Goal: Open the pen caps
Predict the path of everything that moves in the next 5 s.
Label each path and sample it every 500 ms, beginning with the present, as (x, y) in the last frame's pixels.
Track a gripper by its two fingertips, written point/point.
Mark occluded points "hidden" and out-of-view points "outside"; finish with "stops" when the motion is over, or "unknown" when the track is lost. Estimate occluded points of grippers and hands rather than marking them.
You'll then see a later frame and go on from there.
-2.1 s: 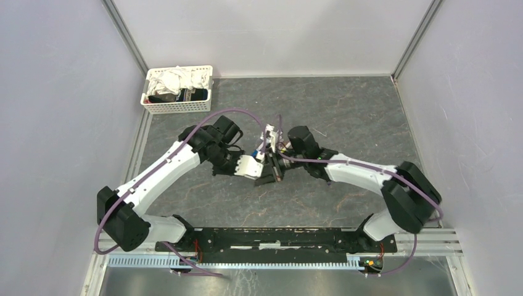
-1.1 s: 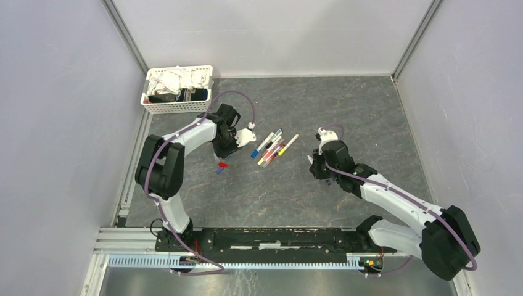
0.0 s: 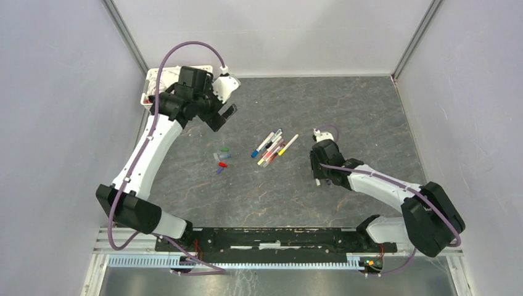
white marker with yellow tip: (288, 145) (288, 145) (292, 147) (296, 150) (291, 149) (267, 135) (260, 132) (258, 132) hidden hidden hidden
yellow cap: (281, 151) (281, 151) (288, 155) (294, 159) (290, 160) (265, 150) hidden hidden hidden hidden hidden
robot's left gripper: (208, 102)/(224, 121) (202, 111)/(219, 129) (203, 125)/(219, 144) (205, 130)/(221, 149) (217, 128)/(232, 145) (251, 144)/(260, 158) (258, 151)/(260, 154) (248, 149)/(248, 149) (223, 165)/(223, 166) (221, 164)/(221, 165) (225, 170)/(225, 170)
robot's right gripper: (313, 171)/(318, 170) (288, 137)/(296, 136) (288, 137)/(296, 138) (298, 138)/(298, 138) (297, 140)/(297, 140) (265, 122)/(265, 122) (261, 121)/(261, 121) (258, 123)/(264, 123) (255, 141)/(263, 138) (240, 172)/(245, 169) (233, 177)/(234, 176)

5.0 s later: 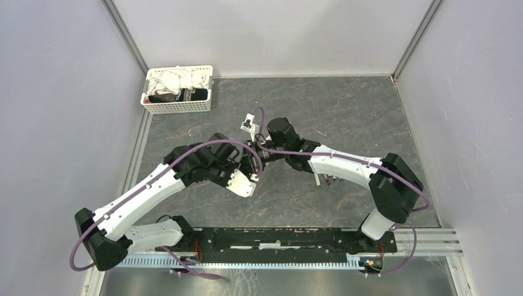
white marker with yellow tip: hidden (260, 174) (262, 173) (263, 173) (267, 172) (290, 166) (308, 163) (310, 169) stops
yellow cap: hidden hidden hidden hidden hidden hidden hidden (229, 163) (236, 168) stops
dark blue cap: hidden hidden hidden hidden hidden hidden (217, 175) (208, 192) stops
robot's left gripper: (225, 169)/(225, 170) (231, 163)/(225, 179) (234, 177)/(233, 181) (234, 179)/(234, 180) (236, 176)/(236, 177) (215, 163)/(215, 164) (225, 160)/(225, 161) (228, 143)/(231, 151) (215, 121)/(226, 139) (195, 115)/(211, 132) (195, 118)/(211, 135)
robot's right gripper: (233, 177)/(234, 176) (240, 182)/(240, 182) (242, 182)/(242, 182) (239, 188)/(240, 186) (244, 185)/(244, 185) (276, 188)/(277, 188) (307, 162)/(307, 162) (310, 166)/(311, 165) (306, 167)/(311, 166) (305, 160)/(310, 159) (283, 152)/(289, 152)

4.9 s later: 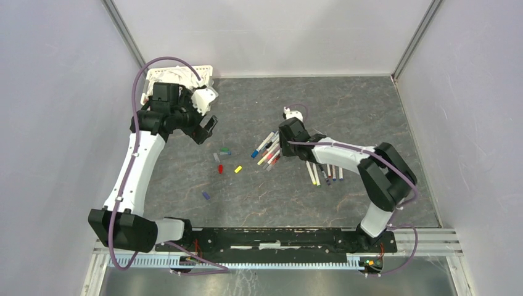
orange-red pen: (277, 158) (277, 158) (282, 159) (288, 160) (292, 159) (266, 133) (250, 131) (251, 132) (244, 150) hidden (248, 166)
clear cap: (270, 167) (270, 167) (278, 169) (287, 171) (293, 170) (267, 148) (249, 146) (246, 145) hidden hidden hidden
robot's left gripper: (195, 116)/(211, 133) (197, 122)/(213, 138) (200, 126)/(215, 143) (201, 127)/(216, 143) (208, 122)/(222, 137) (237, 135)/(246, 149) (250, 143)/(255, 152) (250, 149)/(250, 149) (222, 156)/(222, 156) (216, 160)/(216, 160) (217, 161)/(217, 161)
robot's right gripper: (283, 149)/(290, 148) (284, 153)/(289, 153) (280, 151)/(286, 151) (287, 152)/(288, 152) (291, 149)/(291, 149) (261, 122)/(261, 122) (253, 120)/(253, 120) (253, 123)/(260, 123) (262, 120)/(271, 119) (234, 165)/(240, 163) (229, 172)/(229, 172)

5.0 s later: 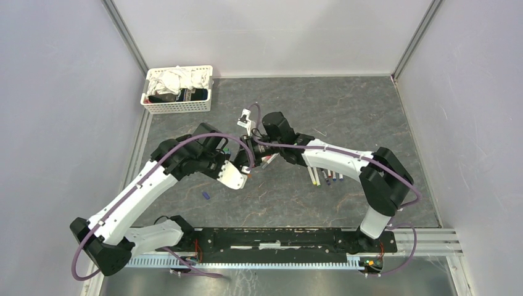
orange-red pen: (248, 166) (256, 172) (260, 174) (264, 177) (279, 180) (308, 169) (323, 169) stops
robot's left gripper: (217, 160)/(217, 160) (228, 154)/(222, 173) (233, 162)/(228, 177) (232, 168)/(231, 169) (208, 158)/(207, 159) (214, 173)/(214, 174) (217, 157)/(223, 173) (203, 116)/(217, 135) (189, 105)/(208, 122) (199, 117)/(216, 134) (201, 124)/(217, 141)
robot's right gripper: (229, 172)/(229, 172) (247, 181)/(247, 181) (244, 177)/(244, 177) (245, 177)/(245, 177) (273, 190)/(273, 190) (309, 164)/(309, 164) (321, 168)/(321, 168) (319, 170)/(322, 170) (311, 155)/(317, 154) (274, 147)/(283, 145) (272, 153)/(279, 151)

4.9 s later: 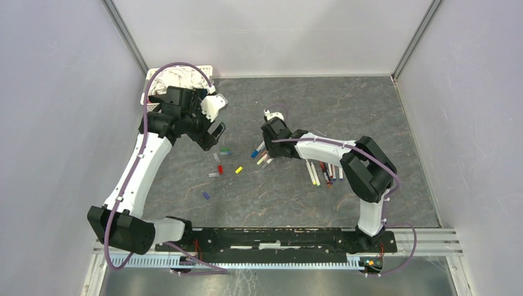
slim white pen: (274, 156) (274, 156) (274, 157) (276, 159) (278, 161) (285, 165) (262, 151) (249, 144) hidden hidden hidden
small transparent cap: (265, 166) (265, 166) (266, 167) (268, 169) (273, 171) (286, 175) (261, 165) (247, 158) hidden hidden hidden
robot's left gripper: (201, 124)/(217, 141) (202, 127)/(218, 144) (203, 129)/(219, 146) (204, 130)/(219, 147) (207, 133)/(221, 150) (211, 135)/(225, 151) (229, 142)/(239, 154) (244, 152)/(250, 165) (246, 158)/(246, 158) (231, 162)/(231, 162) (215, 172)/(215, 172)
robot's right gripper: (271, 152)/(278, 151) (274, 154)/(281, 153) (274, 157)/(283, 157) (273, 156)/(282, 156) (278, 155)/(281, 155) (289, 158)/(289, 158) (262, 135)/(262, 135) (250, 135)/(250, 135) (251, 134)/(251, 134) (261, 122)/(272, 122) (240, 164)/(247, 161)

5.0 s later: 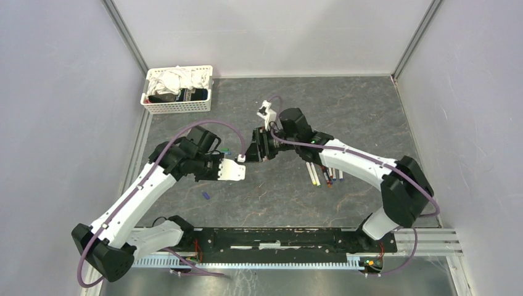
slim white pen: hidden hidden hidden (255, 171) (260, 178) (269, 197) (314, 163) hidden hidden (344, 166) (344, 166)
robot's left gripper: (216, 172)/(216, 172) (215, 170)/(215, 170) (222, 163)/(217, 178) (226, 174)/(223, 184) (228, 179)/(228, 180) (213, 174)/(213, 175) (215, 167)/(215, 168) (221, 161)/(223, 167) (224, 125)/(235, 143) (209, 110)/(226, 127) (207, 114)/(224, 131)
robot's right gripper: (241, 161)/(248, 158) (229, 178)/(234, 176) (234, 181)/(234, 181) (239, 183)/(239, 183) (243, 183)/(243, 183) (269, 200)/(269, 200) (310, 164)/(310, 164) (346, 164)/(346, 164) (346, 163)/(347, 163) (337, 163)/(348, 165) (322, 145)/(335, 145)

